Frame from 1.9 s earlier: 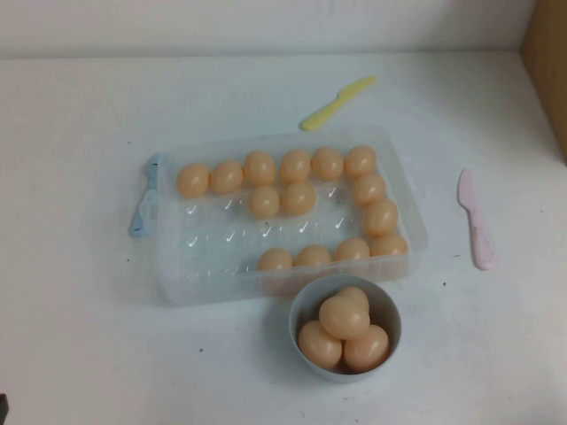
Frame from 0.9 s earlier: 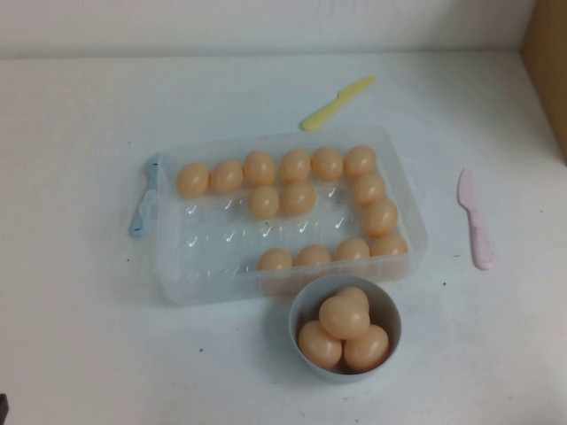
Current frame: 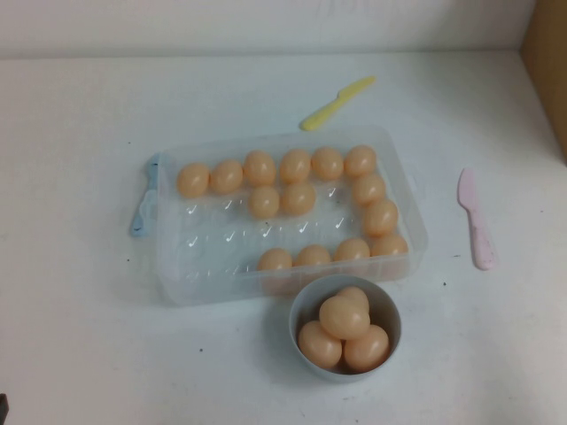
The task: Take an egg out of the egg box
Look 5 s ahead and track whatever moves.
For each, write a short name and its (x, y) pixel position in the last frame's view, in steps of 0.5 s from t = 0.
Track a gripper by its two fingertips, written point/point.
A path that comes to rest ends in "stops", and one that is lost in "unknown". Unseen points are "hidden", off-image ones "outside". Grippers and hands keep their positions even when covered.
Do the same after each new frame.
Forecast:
brown egg: (328, 164) (328, 164) (328, 164) (328, 164) (328, 164) (328, 164) (328, 164) (328, 164) (328, 164) (331, 156) (348, 174)
robot's left gripper: (15, 408)/(15, 408) (15, 408)/(15, 408) (15, 408)/(15, 408) (4, 407)/(4, 407) outside outside outside stops
robot's right gripper: outside outside outside (559, 167)/(559, 167) (462, 156)/(462, 156) (352, 154)/(364, 145) (307, 151)/(334, 133) (310, 163)/(334, 147) (315, 169)/(337, 153) (316, 163)/(337, 151) (329, 150)/(351, 137)

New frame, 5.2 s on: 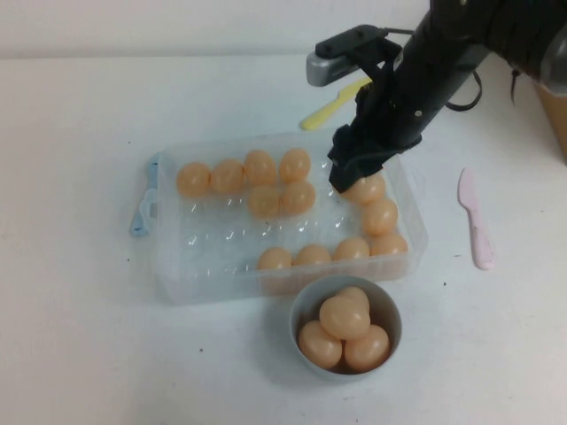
brown egg: (356, 183) (369, 286) (364, 284) (343, 295) (320, 304) stops
brown egg: (344, 317) (344, 317) (344, 324) (344, 337) (344, 352) stops
robot's right gripper: (338, 182)/(360, 168) (352, 287)/(372, 267) (355, 287)/(374, 267) (341, 294)/(359, 274) (323, 296)/(345, 274) (336, 291)/(343, 284) (391, 200)/(392, 199) outside outside outside outside

